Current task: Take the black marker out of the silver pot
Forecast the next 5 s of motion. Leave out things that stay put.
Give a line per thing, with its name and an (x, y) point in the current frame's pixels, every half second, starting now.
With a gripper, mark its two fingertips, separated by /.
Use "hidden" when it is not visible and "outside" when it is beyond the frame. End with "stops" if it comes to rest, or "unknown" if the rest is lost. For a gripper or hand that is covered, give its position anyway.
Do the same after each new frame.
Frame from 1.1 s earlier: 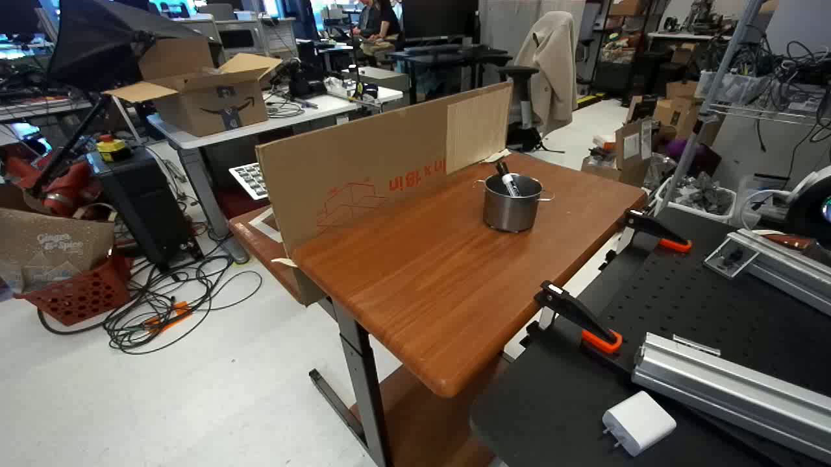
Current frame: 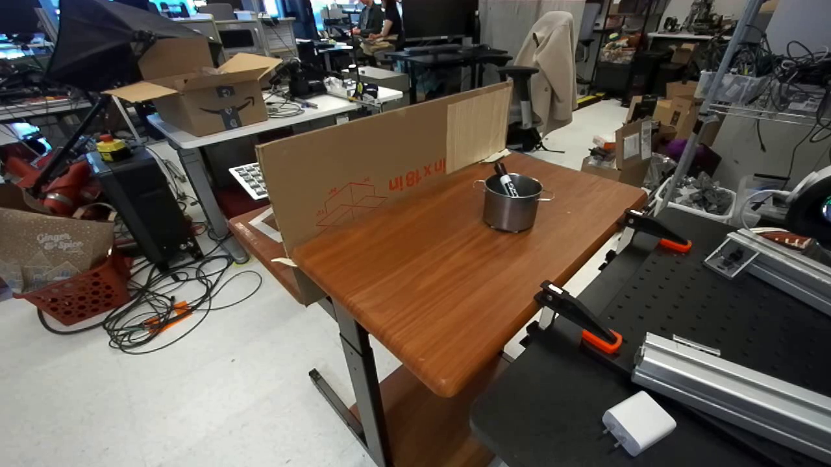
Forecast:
black and white marker: (510, 187) (510, 187) (510, 187) (510, 187) (510, 187) (511, 180) (514, 158) (517, 137) (500, 140) (473, 155) (448, 180)
gripper: (627, 12)/outside (578, 80)/(535, 76) (558, 123)/(516, 123) (539, 149)/(495, 152) (527, 161)/(483, 165) (510, 170)/(487, 173) (503, 166)/(494, 167) (511, 123)/(502, 123) (513, 93)/(503, 92) (482, 121)/(471, 120) (454, 155)/(443, 153)

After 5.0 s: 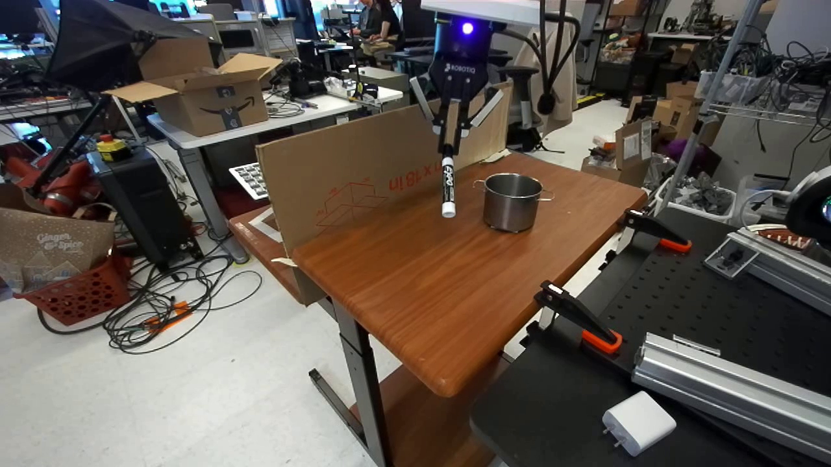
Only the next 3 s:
black and white marker: (448, 180) (425, 208) (417, 228) (421, 236) (427, 235) stops
gripper: (454, 155)/(443, 153) (431, 183)/(420, 182) (422, 208)/(412, 207) (426, 218)/(416, 219) (441, 216)/(406, 218) (441, 195)/(391, 196) (457, 169)/(403, 171)

